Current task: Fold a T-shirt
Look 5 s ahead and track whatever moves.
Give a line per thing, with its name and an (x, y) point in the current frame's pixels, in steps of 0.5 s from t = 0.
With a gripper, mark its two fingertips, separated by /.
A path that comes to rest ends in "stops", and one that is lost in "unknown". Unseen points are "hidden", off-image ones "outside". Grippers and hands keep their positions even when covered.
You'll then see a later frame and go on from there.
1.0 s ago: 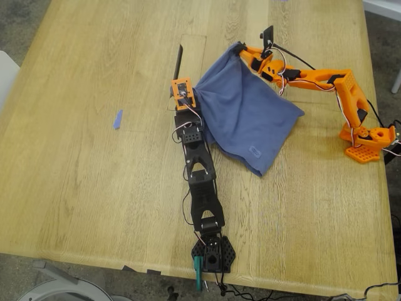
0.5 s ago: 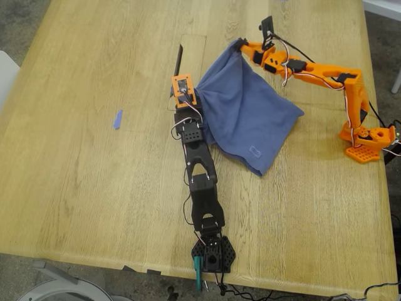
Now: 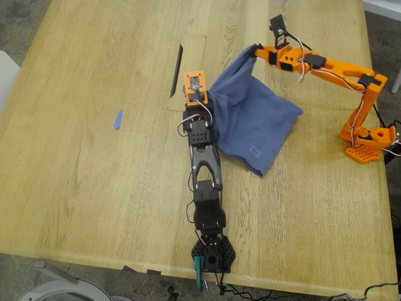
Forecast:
blue T-shirt: (250, 115) (253, 120) (255, 127) (257, 134) (258, 138) (258, 141) (259, 144) stops
left gripper: (197, 96)/(202, 96) (212, 112)/(217, 113) (232, 130)/(237, 132) (249, 148)/(254, 150) (257, 160)/(261, 163) (259, 171)/(263, 174) (246, 176)/(260, 182) (219, 170)/(256, 182) (224, 155)/(261, 167) (248, 134)/(264, 139) (246, 144)/(252, 145)
right gripper: (252, 49)/(251, 54) (265, 63)/(265, 68) (277, 76)/(277, 80) (287, 88)/(288, 93) (293, 100)/(293, 105) (293, 106)/(293, 112) (292, 108)/(293, 113) (295, 105)/(295, 111) (298, 100)/(298, 105) (289, 97)/(289, 103) (278, 114)/(279, 120)

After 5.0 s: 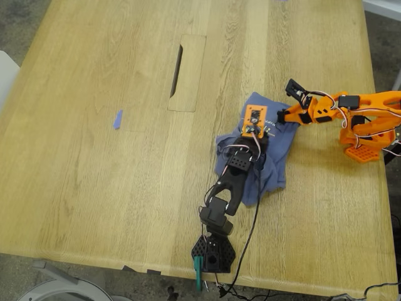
left gripper: (246, 144)/(252, 145) (231, 150)/(236, 151) (212, 161)/(217, 161) (211, 156)/(216, 155) (212, 153)/(217, 152) (213, 150)/(218, 149) (210, 152)/(215, 151) (201, 162)/(206, 160) (191, 172)/(196, 169) (175, 203)/(178, 199) (162, 234)/(164, 230)
right gripper: (278, 114)/(279, 120) (288, 120)/(289, 126) (296, 114)/(296, 119) (306, 100)/(306, 105) (299, 104)/(299, 109) (287, 112)/(288, 118) (285, 114)/(286, 120) (296, 107)/(297, 111) (307, 99)/(307, 103) (328, 93)/(328, 97) (353, 96)/(352, 100)

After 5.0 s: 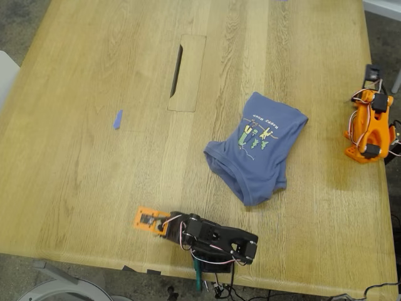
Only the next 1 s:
left gripper: (162, 234)/(164, 230) (163, 252)/(163, 248) (162, 251)/(162, 247)
right gripper: (353, 96)/(352, 100) (362, 104)/(361, 107) (362, 103)/(361, 107)

